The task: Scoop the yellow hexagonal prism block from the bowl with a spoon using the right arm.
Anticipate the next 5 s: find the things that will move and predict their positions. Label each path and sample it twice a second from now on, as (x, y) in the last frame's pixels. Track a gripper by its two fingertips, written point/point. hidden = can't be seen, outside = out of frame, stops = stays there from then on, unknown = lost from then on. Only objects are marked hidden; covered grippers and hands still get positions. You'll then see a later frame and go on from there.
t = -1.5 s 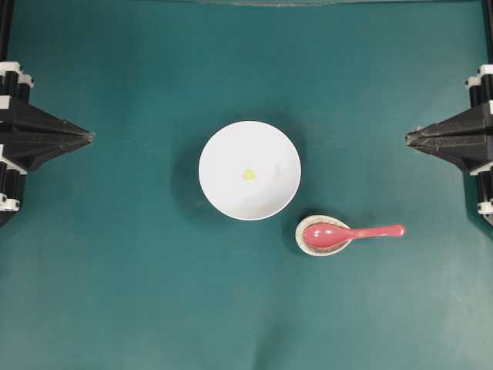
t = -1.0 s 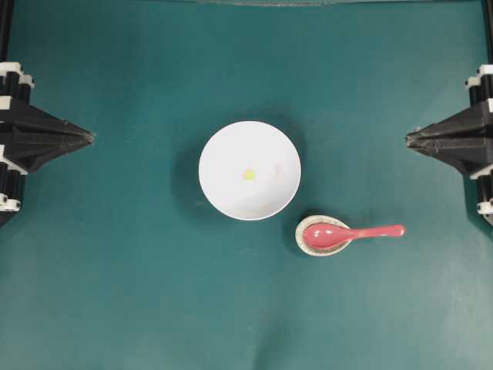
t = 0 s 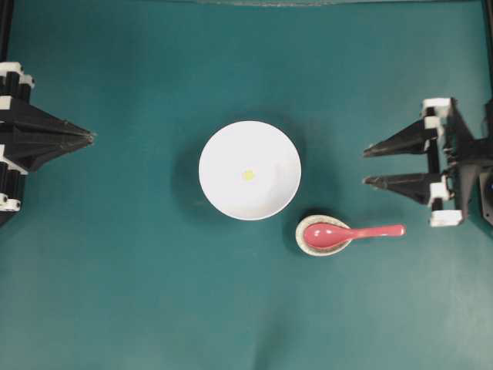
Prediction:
red ceramic spoon: (351, 234) (351, 234) (351, 234) (351, 234) (351, 234) (351, 234) (350, 232) (349, 234) (339, 227) (320, 201) (305, 179)
robot's right gripper: (372, 192)/(369, 144) (373, 227)/(365, 183) (369, 244)/(363, 202) (367, 251)/(362, 209) (369, 250)/(364, 210) (369, 247)/(365, 212) (368, 243)/(365, 217) (367, 244)/(364, 218) (361, 243)/(357, 215) (331, 191)/(333, 165) (314, 168)/(320, 144)

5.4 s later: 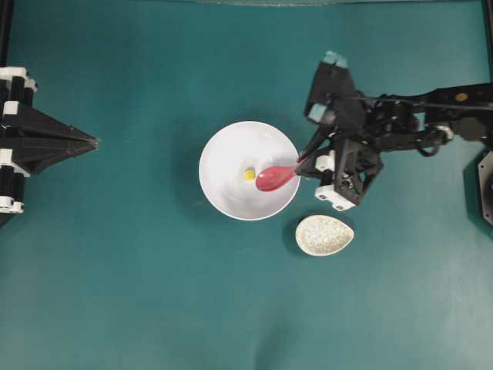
red ceramic spoon: (293, 170) (290, 170) (284, 173) (266, 165) (267, 157) (281, 156) (290, 164) (282, 165) (265, 156) (264, 158) (331, 205)
yellow hexagonal block: (248, 175) (248, 175) (247, 174) (239, 167) hidden (240, 168) (240, 168) (240, 168) (251, 176) (260, 182) (260, 182)
robot's right gripper: (298, 178)/(304, 154) (293, 180)/(299, 155) (286, 180)/(292, 156) (269, 173)/(275, 149) (269, 164)/(274, 139) (288, 163)/(293, 136) (296, 170)/(302, 146) (282, 170)/(290, 148) (257, 163)/(265, 142) (274, 159)/(280, 136) (344, 209)/(347, 192)

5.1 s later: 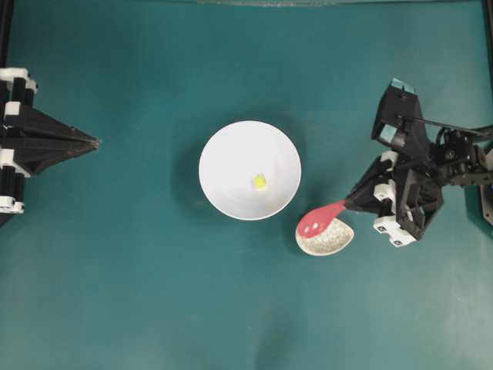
red ceramic spoon: (337, 210) (345, 215) (350, 217) (353, 218) (354, 218) (353, 217) (351, 216) (345, 217) (347, 217) (348, 224) (349, 232)
robot's right gripper: (347, 210)/(351, 194) (355, 218)/(359, 203) (354, 228)/(361, 202) (359, 232)/(367, 192) (363, 230)/(368, 189) (364, 225)/(369, 183) (362, 222)/(367, 179) (354, 226)/(358, 182) (355, 230)/(359, 185) (359, 227)/(363, 181) (359, 228)/(362, 181)

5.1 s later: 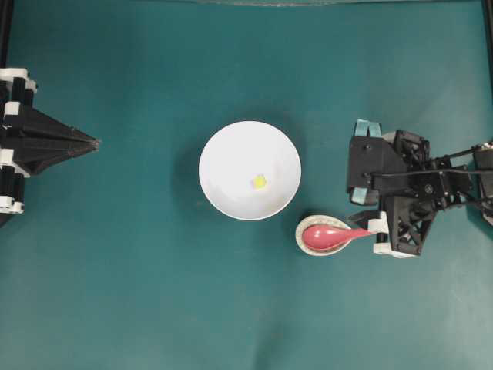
robot's right gripper: (352, 229)/(354, 183) (339, 247)/(333, 200) (355, 254)/(345, 210) (374, 238)/(367, 196) (379, 244)/(371, 202) (375, 251)/(368, 208) (372, 252)/(367, 210) (371, 253)/(366, 210) (372, 251)/(366, 211) (370, 244)/(367, 218) (373, 238)/(369, 210)

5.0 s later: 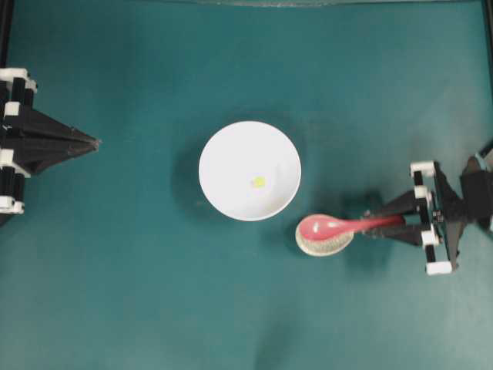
red ceramic spoon: (349, 226) (329, 193) (308, 168) (298, 168) (297, 167) (292, 170) (273, 169) (255, 161) (255, 161) (260, 161) (266, 148)
yellow hexagonal block: (260, 182) (260, 182) (260, 182) (260, 182) (260, 182) (255, 181) (235, 174) (216, 164) (215, 163) (220, 162) (228, 147)
robot's right gripper: (373, 237)/(369, 210) (349, 204)/(348, 175) (322, 171)/(324, 145) (305, 178)/(308, 153) (306, 172)/(310, 147) (299, 178)/(303, 154) (277, 175)/(282, 151) (259, 166)/(264, 142) (257, 167)/(262, 142) (268, 174)/(272, 148) (289, 161)/(292, 131)

